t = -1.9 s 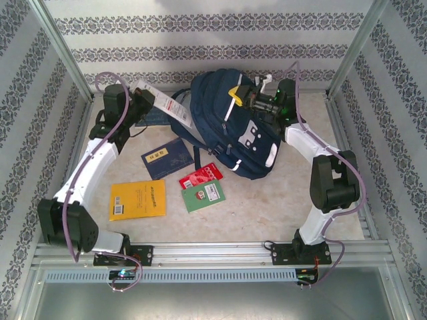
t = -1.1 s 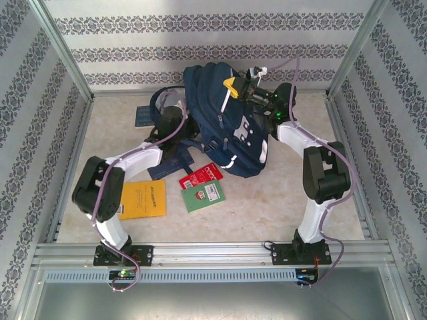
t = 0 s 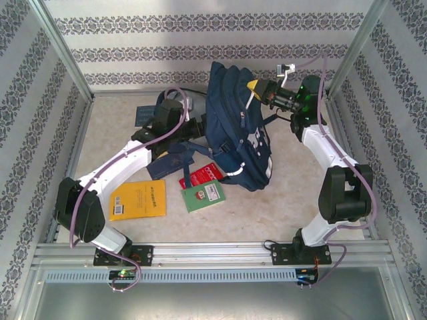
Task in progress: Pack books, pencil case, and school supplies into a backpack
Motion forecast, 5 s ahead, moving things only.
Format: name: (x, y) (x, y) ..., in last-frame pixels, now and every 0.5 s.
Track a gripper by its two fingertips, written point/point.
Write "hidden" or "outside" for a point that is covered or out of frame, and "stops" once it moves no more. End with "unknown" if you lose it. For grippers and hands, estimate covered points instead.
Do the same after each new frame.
navy backpack: (230, 126) (235, 118) (239, 115) (243, 121) (266, 124) (274, 132) stops
red book: (201, 178) (201, 178) (201, 178) (201, 178) (201, 178) (201, 178) (201, 178) (201, 178) (202, 177) (203, 173) (209, 155)
green book: (204, 195) (204, 195) (204, 195) (204, 195) (204, 195) (204, 195) (204, 195) (204, 195) (204, 196) (204, 198) (206, 205)
left gripper: (213, 120)/(207, 137) (213, 95)/(206, 116) (214, 89)/(205, 108) (216, 78)/(208, 99) (201, 103)/(189, 121) (191, 156)/(176, 172) (188, 176)/(173, 189) (191, 173)/(176, 186) (192, 172)/(177, 185) (191, 169)/(177, 182) (188, 153)/(175, 168)
right gripper: (247, 85)/(249, 88) (250, 78)/(252, 82) (256, 83)/(257, 88) (250, 93)/(251, 97) (262, 98)/(263, 103) (238, 117)/(244, 127) (218, 157)/(229, 165) (215, 163)/(227, 170) (214, 165)/(224, 172) (213, 161)/(217, 167) (221, 145)/(223, 149)

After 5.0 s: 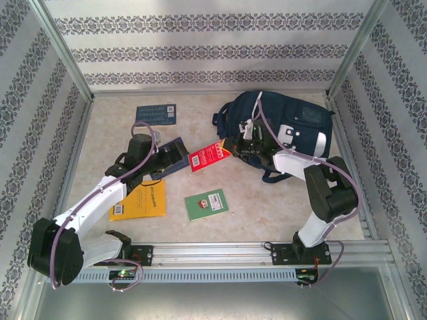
navy backpack: (275, 133) (275, 133) (275, 133) (275, 133) (275, 133) (275, 133) (275, 133) (275, 134) (273, 134) (261, 132) (245, 133)
red book: (209, 155) (208, 137) (207, 136) (207, 135) (203, 137) (187, 134) (183, 137) (183, 137) (183, 137) (182, 136) (182, 123)
left gripper: (188, 153)/(175, 168) (191, 139)/(181, 157) (192, 129)/(185, 145) (194, 130)/(190, 140) (192, 133)/(189, 140) (177, 129)/(176, 136) (174, 133)/(172, 139) (174, 133)/(172, 139) (175, 133)/(173, 139) (174, 131)/(172, 138) (174, 118)/(172, 125)
right gripper: (221, 145)/(223, 149) (222, 129)/(224, 134) (222, 128)/(223, 133) (222, 128)/(224, 133) (230, 129)/(238, 142) (246, 113)/(256, 125) (250, 110)/(261, 121) (244, 113)/(256, 121) (245, 116)/(250, 120) (241, 107)/(244, 111) (239, 104)/(242, 108)

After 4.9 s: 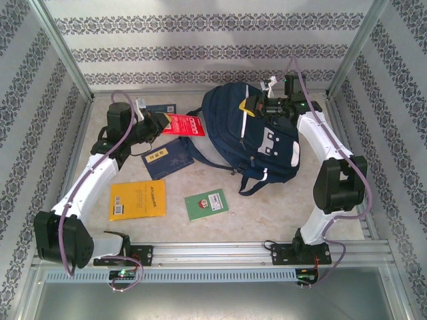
navy backpack: (246, 133) (239, 132) (236, 131) (237, 127) (237, 128) (240, 129) (258, 131) (264, 143) stops
red book: (179, 125) (191, 118) (212, 120) hidden hidden hidden hidden hidden hidden hidden hidden
left gripper: (171, 120)/(170, 126) (182, 112)/(181, 119) (206, 109)/(204, 116) (226, 127)/(223, 133) (220, 123)/(215, 141) (209, 113)/(201, 132) (184, 119)/(173, 135) (183, 146)/(170, 163) (188, 166)/(173, 180) (194, 186)/(176, 197) (197, 198)/(178, 207)
right gripper: (239, 105)/(242, 109) (241, 99)/(243, 103) (242, 95)/(244, 99) (243, 92)/(245, 96) (246, 93)/(248, 97) (251, 96)/(253, 100) (260, 101)/(262, 105) (253, 110)/(260, 119) (239, 144)/(248, 152) (226, 179)/(236, 186) (216, 199)/(227, 205)

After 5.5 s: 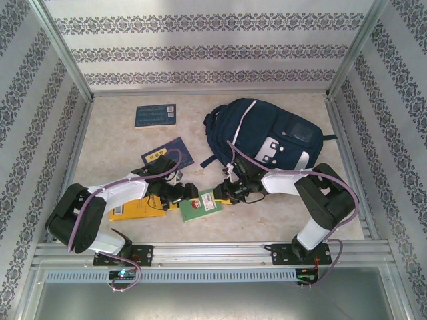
green book: (200, 205) (201, 200) (201, 192) (202, 186) (200, 181) (198, 173) (196, 167) (196, 167) (199, 167) (197, 171) (198, 171)
left gripper: (198, 198)/(179, 207) (198, 194)/(179, 203) (196, 192)/(179, 203) (197, 187)/(182, 200) (197, 180)/(187, 191) (195, 174)/(189, 180) (193, 168)/(189, 174) (193, 167)/(188, 174) (192, 166)/(183, 178) (194, 166)/(188, 174) (194, 166)/(191, 171)
right gripper: (213, 199)/(223, 203) (213, 194)/(219, 198) (214, 186)/(218, 190) (215, 181)/(218, 186) (213, 179)/(219, 187) (208, 175)/(217, 187) (203, 170)/(212, 181) (203, 168)/(206, 172) (206, 168)/(208, 172) (205, 172)/(208, 176) (207, 171)/(218, 180)

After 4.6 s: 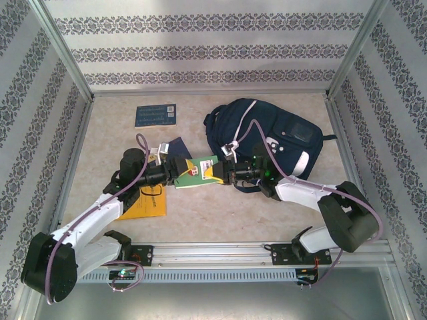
navy backpack: (264, 144) (264, 144) (264, 144) (264, 144) (260, 147) (256, 149) (252, 152) (246, 154) stops
green book: (196, 172) (198, 171) (183, 165) (171, 159) (173, 151) (176, 143) (183, 136) (204, 132) hidden hidden hidden
left gripper: (194, 166)/(189, 173) (194, 166)/(191, 171) (180, 160)/(178, 165) (169, 154)/(167, 159) (171, 146)/(169, 151) (173, 138)/(171, 143) (181, 130)/(179, 135) (208, 125)/(206, 131) (227, 130)/(225, 136) (237, 130)/(233, 140) (224, 122)/(217, 141)
right gripper: (204, 173)/(207, 177) (208, 171)/(221, 181) (223, 146)/(234, 155) (235, 127)/(244, 135) (238, 129)/(244, 135) (240, 130)/(244, 135) (242, 130)/(244, 134) (242, 126)/(244, 130) (243, 123)/(245, 127) (244, 122)/(246, 126) (248, 123)/(250, 127)

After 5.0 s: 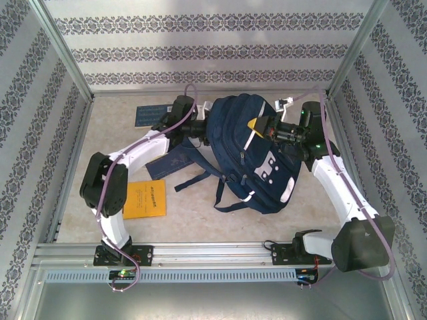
navy backpack: (248, 153) (248, 154) (272, 158) stops
yellow book: (137, 200) (137, 200) (137, 200) (137, 200) (142, 199) (152, 197) (164, 194) (167, 193) (167, 193) (166, 191) (169, 188)
navy book with yellow label: (167, 159) (167, 159) (167, 159) (167, 159) (167, 159) (168, 157) (170, 154) (171, 153) stops
left gripper: (224, 122)/(217, 141) (205, 129)/(193, 146) (164, 132)/(147, 151) (139, 164)/(120, 189) (135, 177)/(116, 206) (145, 177)/(128, 207) (157, 176)/(141, 206) (162, 175)/(145, 204) (163, 175)/(146, 203) (177, 181)/(156, 197) (200, 182)/(184, 205)
right gripper: (248, 123)/(250, 127) (249, 128)/(251, 132) (263, 124)/(272, 133) (210, 164)/(222, 170) (186, 183)/(200, 189) (185, 184)/(199, 189) (184, 181)/(198, 186) (187, 180)/(197, 185) (190, 179)/(194, 184) (190, 177)/(192, 181) (195, 166)/(199, 170)

